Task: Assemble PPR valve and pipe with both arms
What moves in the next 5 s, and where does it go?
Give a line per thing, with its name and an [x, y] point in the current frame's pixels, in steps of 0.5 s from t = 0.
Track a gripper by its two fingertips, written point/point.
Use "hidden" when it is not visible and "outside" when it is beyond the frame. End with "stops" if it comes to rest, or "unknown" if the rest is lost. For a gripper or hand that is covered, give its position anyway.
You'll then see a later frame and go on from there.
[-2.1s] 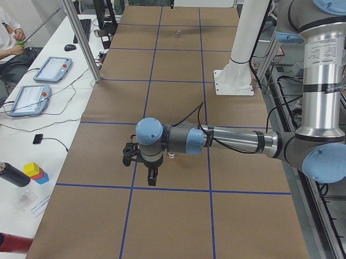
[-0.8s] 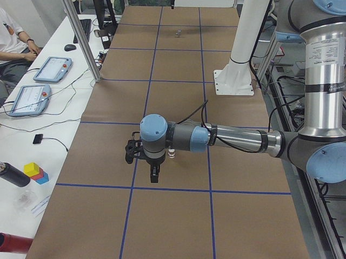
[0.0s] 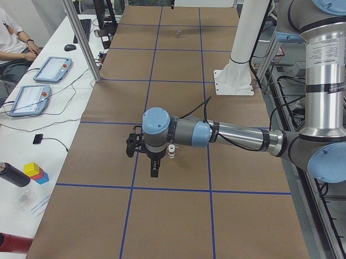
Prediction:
white PPR valve: [172, 151] [172, 151] [172, 151] [172, 151] [172, 151] [172, 151] [172, 151] [172, 151] [172, 151] [172, 150] [166, 132]
robot's left gripper: [155, 174]/[157, 155] [155, 167]/[158, 149] [159, 157]/[161, 141] [160, 154]/[164, 140] [163, 153]/[168, 139] [166, 155]/[171, 141] [166, 156]/[171, 143] [167, 155]/[172, 142] [168, 154]/[172, 144] [169, 151]/[171, 145] [167, 138]/[168, 132]

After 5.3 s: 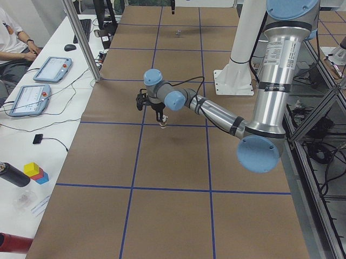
white PPR valve: [163, 121] [161, 106] [158, 91] [156, 76] stops
robot's left gripper: [162, 122]/[162, 116] [162, 93]/[161, 89] [158, 76]/[157, 73] [156, 72]/[155, 69] [157, 73]/[155, 70] [157, 73]/[155, 71] [157, 73]/[155, 71] [157, 74]/[155, 71] [157, 75]/[155, 72] [158, 73]/[155, 68] [164, 74]/[161, 67]

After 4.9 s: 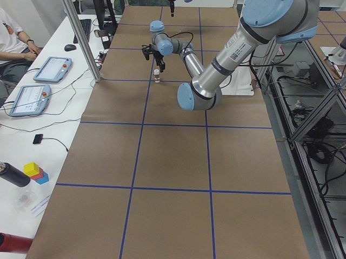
small metal pipe fitting: [178, 33] [178, 33] [178, 33] [178, 33] [178, 33] [178, 33] [178, 33] [178, 34] [172, 36] [163, 39] [156, 45]
robot's left gripper: [162, 72]/[158, 66] [171, 84]/[168, 76] [176, 99]/[174, 91] [176, 106]/[175, 98] [176, 108]/[174, 99] [175, 107]/[174, 99] [175, 107]/[174, 99] [175, 107]/[174, 99] [175, 107]/[173, 99] [171, 110]/[171, 102] [167, 118]/[168, 109]
robot's right gripper: [173, 16]/[172, 13] [172, 23]/[172, 19] [177, 27]/[176, 23] [178, 30]/[178, 26] [180, 33]/[179, 29] [180, 34]/[179, 31] [180, 34]/[179, 32] [179, 34]/[179, 32] [175, 36]/[175, 34] [164, 39]/[164, 38] [155, 45]/[156, 43]

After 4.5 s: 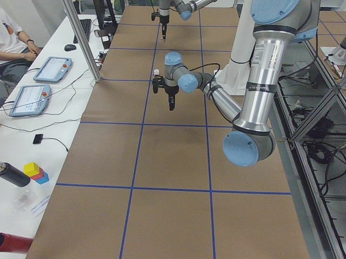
small metal pipe fitting: [163, 39] [157, 44] [151, 52] [149, 58] [151, 62] [153, 66] [154, 66] stops
robot's left gripper: [171, 110]/[171, 102] [167, 118]/[168, 109] [162, 127]/[165, 115] [160, 134]/[163, 121] stops
robot's right gripper: [165, 39]/[165, 37] [156, 44]/[157, 43] [148, 51]/[149, 50] [149, 59]/[150, 58] [152, 63]/[153, 61] [152, 65]/[154, 63] [154, 66]/[155, 64] stops

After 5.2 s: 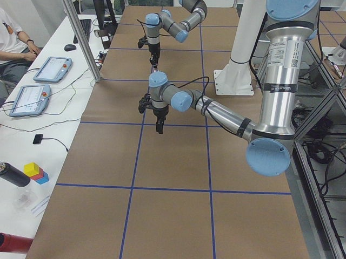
robot's left gripper: [161, 133]/[164, 121] [161, 133]/[164, 121] [161, 133]/[164, 120] [161, 133]/[164, 120] [161, 133]/[164, 120] [161, 133]/[164, 120] [161, 133]/[164, 120] [161, 133]/[164, 120] [161, 133]/[164, 121] [159, 134]/[162, 122] [154, 152]/[159, 138]
robot's right gripper: [155, 68]/[156, 66] [155, 69]/[157, 66] [156, 69]/[157, 67] [156, 69]/[157, 67] [156, 70]/[157, 66] [155, 70]/[158, 66] [155, 70]/[157, 65] [157, 62]/[161, 57] [162, 49]/[165, 44] [164, 35]/[165, 30] [167, 22]/[167, 17]

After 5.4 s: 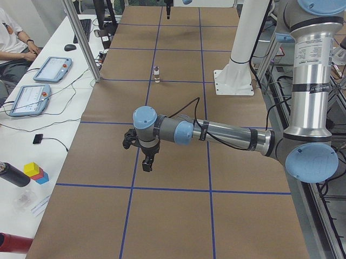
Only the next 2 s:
robot's left gripper: [150, 170]/[156, 153] [148, 168]/[154, 151] [147, 165]/[151, 148] [146, 162]/[151, 145] [146, 159]/[151, 142]

